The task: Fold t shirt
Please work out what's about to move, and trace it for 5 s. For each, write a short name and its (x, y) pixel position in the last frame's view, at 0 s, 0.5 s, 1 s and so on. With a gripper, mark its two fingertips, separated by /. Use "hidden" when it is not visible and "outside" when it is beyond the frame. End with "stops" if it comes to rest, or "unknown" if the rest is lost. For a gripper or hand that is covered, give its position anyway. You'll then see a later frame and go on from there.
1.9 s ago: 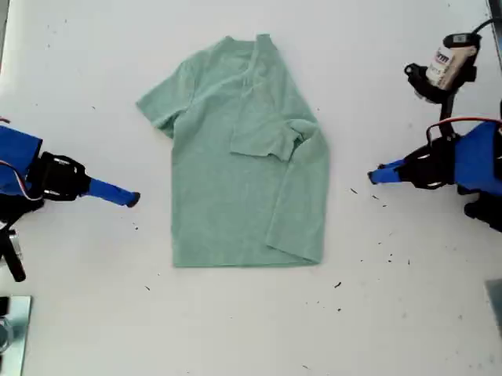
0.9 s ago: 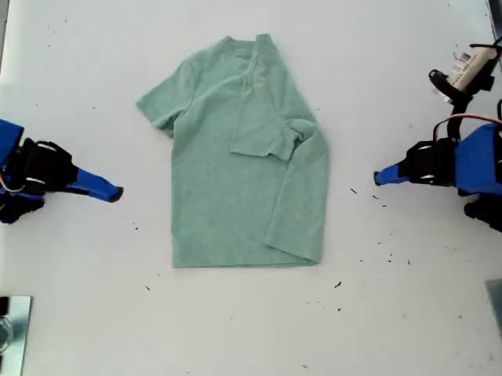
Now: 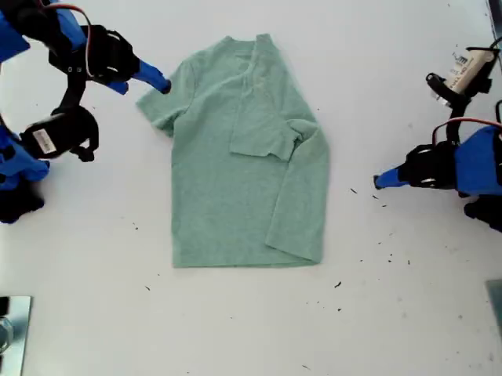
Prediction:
green t-shirt: (238, 158) (238, 158) (233, 157) (241, 160) (249, 168) stops
robot's left gripper: (147, 92)/(121, 91) (159, 114)/(138, 113) (170, 106)/(169, 106) (225, 89)/(224, 89) (269, 119)/(254, 116) (203, 81)/(194, 80) (142, 183)/(142, 183) (137, 195)/(136, 195) (128, 203)/(128, 203) (146, 217)/(126, 212) (158, 230)/(132, 222)

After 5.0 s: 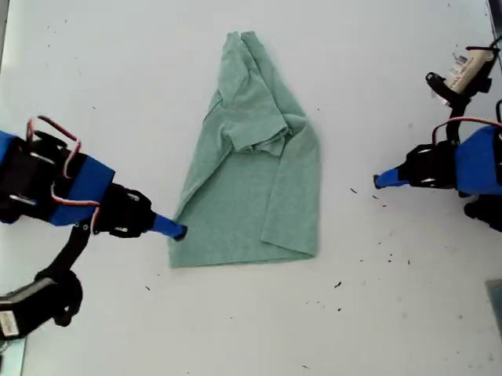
green t-shirt: (249, 168) (248, 169) (232, 179) (246, 169) stops
robot's left gripper: (158, 230)/(132, 222) (172, 242)/(161, 238) (166, 245)/(166, 245) (255, 241)/(254, 241) (251, 232)/(232, 222) (142, 203)/(136, 203) (128, 211)/(127, 211) (143, 222)/(127, 219) (208, 249)/(186, 238) (215, 245)/(192, 234) (223, 254)/(222, 253)
robot's right gripper: (383, 182)/(381, 182) (383, 185)/(381, 184) (383, 185)/(381, 184) (383, 185)/(381, 184) (383, 186)/(381, 186) (383, 186)/(381, 186) (383, 186)/(381, 186) (359, 185)/(335, 191) (302, 220)/(272, 233) (301, 235)/(272, 249) (286, 246)/(282, 249)

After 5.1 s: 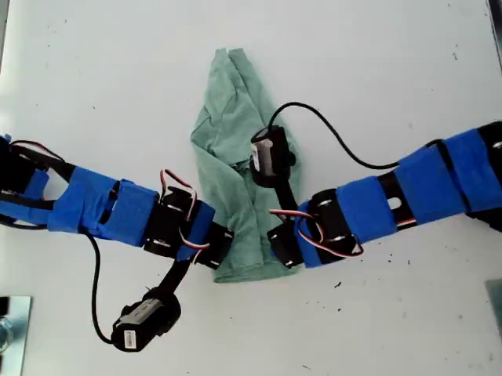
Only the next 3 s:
green t-shirt: (246, 172) (235, 197) (221, 186) (208, 126) (201, 111) stops
robot's left gripper: (225, 258)/(224, 258) (218, 309)/(217, 309) (223, 269)/(223, 269) (214, 155)/(213, 155) (158, 119)/(134, 128) (147, 135)/(133, 141) (145, 189)/(142, 189)
robot's right gripper: (284, 248)/(281, 249) (284, 278)/(282, 280) (255, 210)/(253, 211) (242, 111)/(239, 112) (255, 31)/(222, 30) (339, 102)/(328, 102) (384, 156)/(382, 155)

